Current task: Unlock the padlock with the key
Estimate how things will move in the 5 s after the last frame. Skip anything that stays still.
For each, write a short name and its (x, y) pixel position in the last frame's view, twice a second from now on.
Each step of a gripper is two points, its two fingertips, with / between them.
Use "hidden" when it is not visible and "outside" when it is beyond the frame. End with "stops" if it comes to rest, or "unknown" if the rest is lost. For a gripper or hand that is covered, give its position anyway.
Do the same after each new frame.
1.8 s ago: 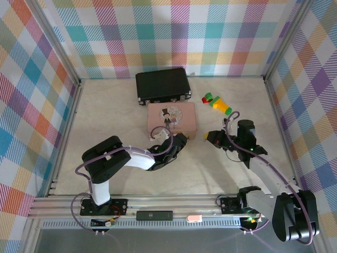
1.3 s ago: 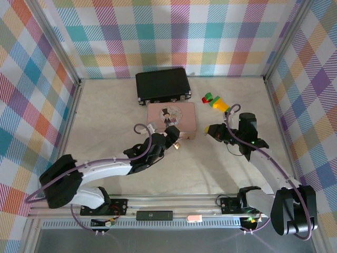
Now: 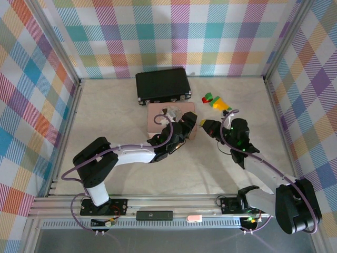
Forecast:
small silver key: (200, 126) (198, 124) (197, 123) (196, 125) (195, 129) (193, 132) (190, 133) (189, 133) (190, 133) (195, 139) (198, 141)
robot's left gripper: (192, 123)/(196, 115) (194, 121)/(196, 115) (195, 120)/(196, 117) (193, 119)/(194, 119) (185, 115)/(185, 115) (188, 123)/(189, 123) (192, 119)/(192, 120) (192, 119)/(192, 119) (182, 121)/(189, 121) (164, 144)/(176, 144) (168, 147)/(180, 145)
robot's right gripper: (202, 122)/(202, 122) (200, 119)/(200, 120) (200, 119)/(200, 119) (197, 120)/(200, 122) (196, 125)/(197, 126) (193, 128)/(194, 128) (189, 130)/(190, 129) (190, 128)/(190, 128) (190, 129)/(190, 129) (196, 136)/(196, 136) (198, 138)/(199, 138)

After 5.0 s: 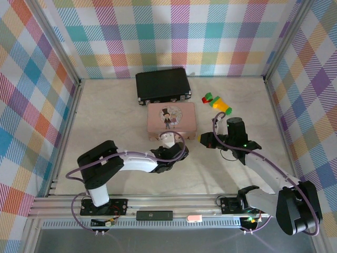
pink tin box: (172, 121) (171, 121) (174, 121) (177, 122) (180, 122) stops
brass padlock: hidden hidden hidden (181, 139) (183, 138) (185, 137) (186, 136) (186, 135) stops
small silver key: (198, 141) (197, 142) (195, 146) (194, 149) (194, 151) (194, 151) (193, 151) (193, 150) (192, 147) (192, 144) (192, 143)
robot's left gripper: (168, 147)/(180, 145) (172, 143)/(177, 142) (179, 141)/(181, 141) (185, 144)/(186, 143) (187, 141)/(188, 140) (189, 140)/(189, 139) stops
robot's right gripper: (198, 138)/(199, 138) (198, 140)/(198, 140) (199, 144)/(199, 144) (195, 150)/(195, 150) (194, 150)/(194, 150) (194, 151)/(194, 151) (194, 151)/(194, 151) (193, 150)/(194, 150) (194, 148)/(194, 149) (194, 146)/(194, 146) (193, 145)/(193, 145)

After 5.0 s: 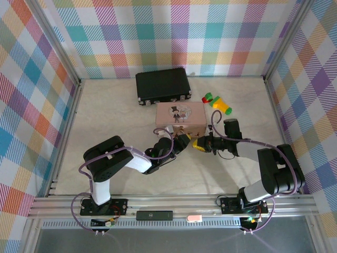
pink tin box: (181, 121) (182, 121) (182, 121) (181, 121) (176, 124) (169, 127) (161, 130) (161, 126) (162, 122) stops
brass padlock: (184, 134) (185, 133) (186, 133) (185, 134) (180, 137) (172, 143) (164, 148) (167, 145) (169, 142) (170, 144) (170, 146)
small silver key: (192, 143) (192, 142) (192, 143) (192, 141) (191, 137) (189, 132) (187, 128) (188, 130) (189, 132) (182, 136) (175, 140)
robot's left gripper: (189, 138)/(190, 137) (190, 136)/(191, 135) (190, 137)/(191, 136) (193, 138)/(194, 137) (189, 142)/(189, 141) (175, 147)/(177, 146) (168, 151)/(169, 150) (172, 147)/(174, 146) (170, 146)/(175, 143) (158, 129)/(166, 125) (173, 133)/(180, 132)
robot's right gripper: (193, 145)/(193, 145) (194, 143)/(195, 143) (194, 144)/(194, 144) (192, 144)/(192, 144) (198, 138)/(198, 138) (198, 138)/(198, 138) (187, 130)/(187, 130) (186, 123)/(186, 123) (190, 132)/(190, 132) (186, 140)/(186, 140) (177, 143)/(177, 143)

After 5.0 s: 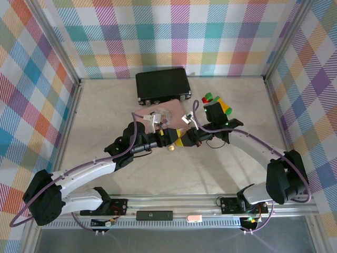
small silver key: (175, 140) (175, 139) (175, 139) (175, 134) (174, 131) (174, 130) (174, 130) (174, 130) (176, 131) (182, 134) (189, 139)
robot's left gripper: (174, 133)/(180, 132) (178, 136)/(180, 136) (175, 131)/(175, 131) (172, 129)/(173, 128) (174, 124)/(174, 124) (174, 124)/(174, 124) (174, 124)/(174, 124) (173, 124)/(173, 124) (172, 126)/(174, 124) (154, 141)/(161, 137) (163, 149)/(173, 147)
robot's right gripper: (176, 143)/(176, 143) (176, 143)/(176, 143) (178, 142)/(180, 140) (178, 137)/(182, 137) (176, 131)/(178, 131) (175, 130)/(176, 130) (174, 131)/(175, 131) (175, 131)/(175, 131) (177, 132)/(177, 132) (185, 137)/(185, 137) (192, 142)/(192, 141)

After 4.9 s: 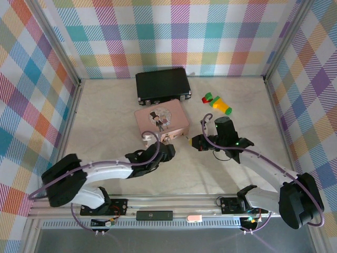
pink tin box: (162, 122) (162, 122) (162, 122) (161, 122) (165, 122) (168, 122) stops
brass padlock: (170, 146) hidden hidden hidden hidden (173, 135) (174, 134) stops
small silver key: (188, 139) (192, 138) (193, 139) (194, 143) (187, 148) (181, 149) (180, 146) (181, 145) (182, 144) stops
robot's left gripper: (161, 150)/(172, 148) (166, 149)/(174, 148) (169, 144)/(173, 144) (172, 144)/(173, 143) (175, 141)/(176, 140) (177, 139)/(178, 138) (178, 138)/(179, 137) stops
robot's right gripper: (190, 142)/(190, 142) (195, 141)/(195, 141) (196, 140)/(196, 140) (196, 146)/(196, 146) (189, 153)/(189, 153) (183, 151)/(183, 151) (182, 150)/(182, 150) (183, 149)/(183, 149) (183, 147)/(183, 148) stops

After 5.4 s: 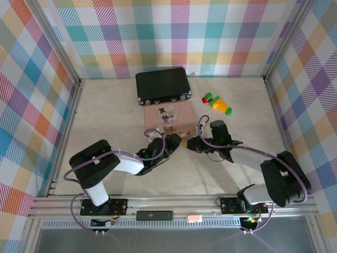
small silver key: (183, 141) (183, 141) (183, 140) (181, 140) (180, 141) (179, 140) (178, 139) (179, 137) (178, 136) (178, 134) (178, 132)
robot's left gripper: (180, 137)/(181, 136) (180, 136)/(181, 135) (181, 136)/(181, 135) (180, 139)/(181, 138) (179, 138)/(179, 137) (177, 138)/(178, 137) (175, 136)/(176, 135) (176, 134)/(177, 133) (177, 134)/(178, 133) (177, 134)/(178, 133) (179, 125)/(179, 124)
robot's right gripper: (185, 145)/(185, 145) (184, 144)/(184, 144) (184, 144)/(185, 144) (183, 146)/(183, 146) (182, 145)/(182, 145) (181, 143)/(181, 143) (179, 141)/(179, 141) (181, 137)/(181, 138) (180, 138)/(180, 138) (179, 138)/(179, 138) (180, 129)/(180, 129)

